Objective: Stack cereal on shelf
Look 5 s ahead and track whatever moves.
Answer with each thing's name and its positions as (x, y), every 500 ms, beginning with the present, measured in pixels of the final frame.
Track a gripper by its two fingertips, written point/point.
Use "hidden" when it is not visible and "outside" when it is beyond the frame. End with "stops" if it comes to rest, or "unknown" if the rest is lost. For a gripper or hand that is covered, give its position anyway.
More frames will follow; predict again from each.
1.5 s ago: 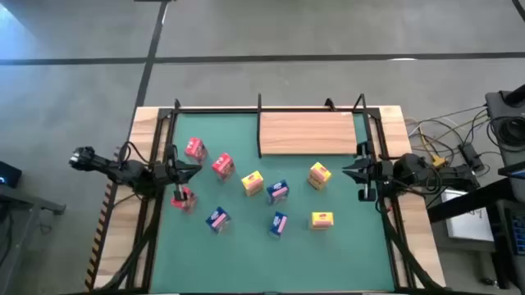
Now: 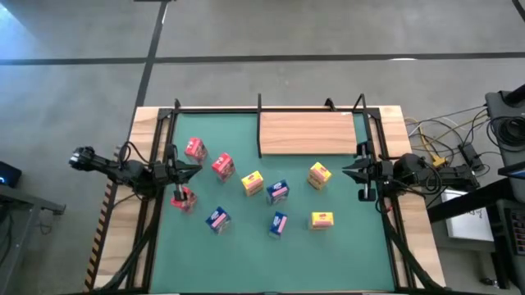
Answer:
robot's left gripper: (203, 167)/(203, 167) (203, 167)/(203, 167) (203, 167)/(203, 167) (203, 167)/(203, 167) (203, 167)/(203, 167) (200, 168)/(200, 168) (183, 166)/(183, 166) (180, 167)/(180, 167) (207, 162)/(207, 162) stops
robot's right gripper: (338, 172)/(338, 171) (338, 172)/(338, 171) (338, 172)/(338, 171) (338, 172)/(338, 171) (338, 172)/(338, 171) (336, 154)/(336, 153) (326, 154)/(326, 154) (304, 163)/(304, 163) (300, 165)/(300, 164) (310, 162)/(311, 161) (323, 160)/(323, 159)

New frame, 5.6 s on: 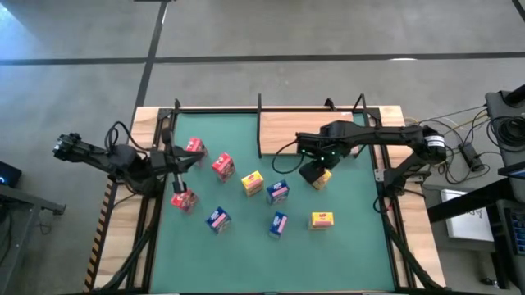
yellow cereal box: (319, 175) (319, 175) (319, 176) (320, 176) hidden hidden hidden (289, 117) (283, 118) (280, 117) (279, 116)
robot's right gripper: (316, 173)/(322, 168) (315, 173)/(323, 163) (315, 175)/(322, 166) (315, 173)/(318, 168) (307, 162)/(309, 157) (300, 130)/(301, 124) (300, 124)/(300, 119) (291, 124)/(292, 115) (289, 122)/(290, 111) (278, 113)/(279, 110) (278, 113)/(278, 113)

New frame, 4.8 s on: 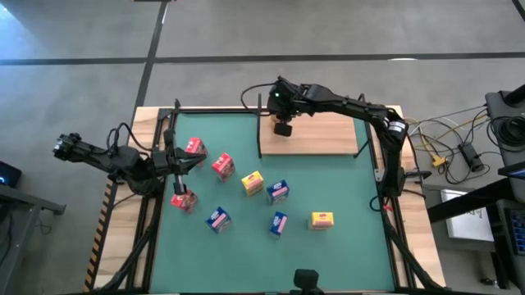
robot's right gripper: (278, 113)/(278, 113) (276, 109)/(276, 109) (279, 114)/(279, 114) (272, 123)/(272, 123) (277, 136)/(277, 136) (277, 133)/(277, 132) (287, 129)/(287, 129) (292, 122)/(292, 122) (288, 126)/(288, 126) (282, 122)/(282, 122) (280, 120)/(281, 120)

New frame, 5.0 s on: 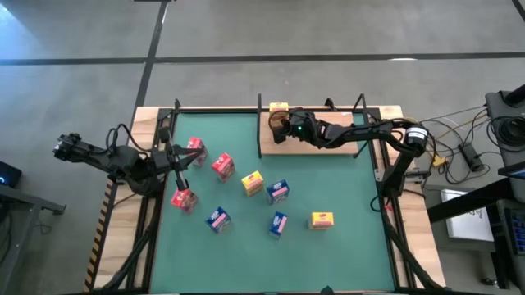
robot's right gripper: (280, 120)/(281, 120) (279, 126)/(279, 126) (278, 125)/(278, 125) (277, 126)/(277, 126) (277, 125)/(277, 125) (276, 124)/(276, 124) (275, 125)/(275, 125) (273, 122)/(273, 122) (272, 123)/(272, 123) (290, 126)/(290, 126) (297, 118)/(297, 118)

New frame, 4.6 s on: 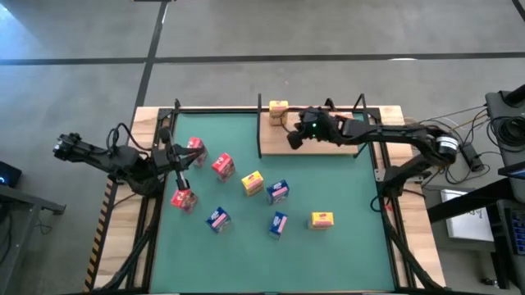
robot's right gripper: (294, 124)/(294, 124) (296, 118)/(296, 118) (290, 118)/(290, 118) (288, 115)/(288, 115) (285, 116)/(285, 116) (282, 130)/(282, 130) (279, 123)/(279, 123) (275, 124)/(275, 124) (271, 118)/(271, 118) (273, 115)/(273, 115) (276, 127)/(277, 126)

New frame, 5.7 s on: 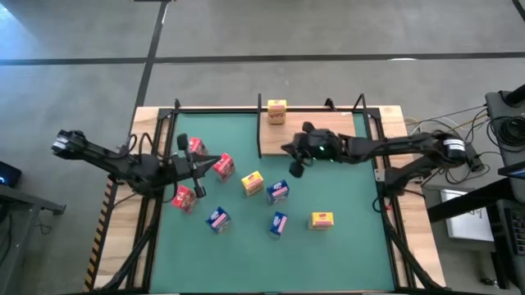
robot's left gripper: (223, 157)/(223, 157) (226, 155)/(226, 155) (231, 148)/(231, 148) (240, 157)/(240, 157) (226, 168)/(226, 168) (220, 164)/(223, 167) (214, 158)/(224, 167) (217, 160)/(226, 170) (216, 163)/(224, 171) (218, 166)/(224, 171) (221, 163)/(226, 168)
robot's right gripper: (281, 147)/(281, 147) (298, 155)/(298, 155) (312, 153)/(312, 153) (324, 155)/(324, 155) (333, 154)/(333, 154) stops

